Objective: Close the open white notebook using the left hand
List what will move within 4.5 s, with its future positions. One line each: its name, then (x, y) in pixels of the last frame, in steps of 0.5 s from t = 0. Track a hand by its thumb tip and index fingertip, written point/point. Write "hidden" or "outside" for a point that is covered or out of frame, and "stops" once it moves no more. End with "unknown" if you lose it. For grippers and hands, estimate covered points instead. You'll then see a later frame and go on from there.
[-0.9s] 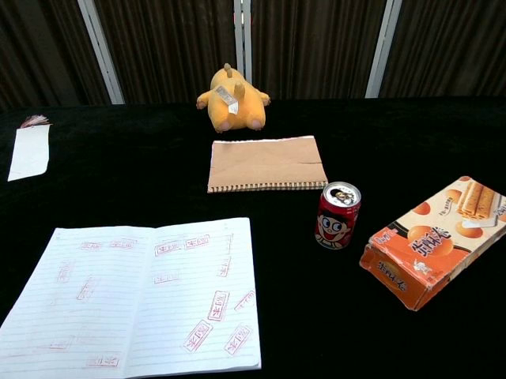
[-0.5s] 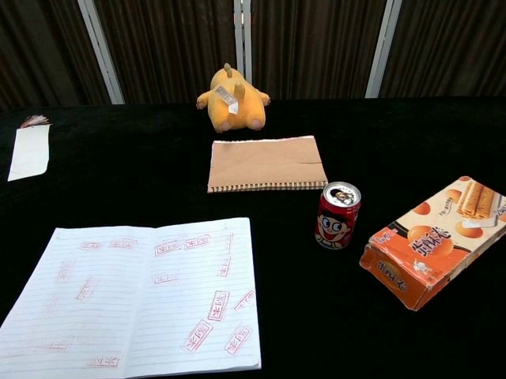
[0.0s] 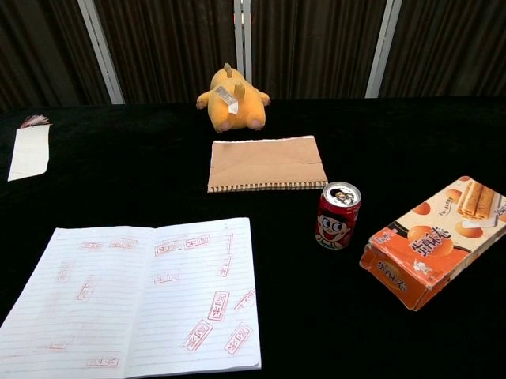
white and yellow notebook: (139, 300) (139, 300) (139, 300) (139, 300) (135, 293) (135, 281) (144, 275) (154, 276) (180, 286) (195, 292)
left robot hand: outside (0, 304)/(21, 208) (0, 349)/(61, 253) (0, 370)/(93, 274) (9, 358)/(110, 263) (27, 328)/(120, 231) (47, 284)/(131, 186) (82, 247)/(155, 151) (127, 235)/(192, 136) (105, 236)/(165, 133)

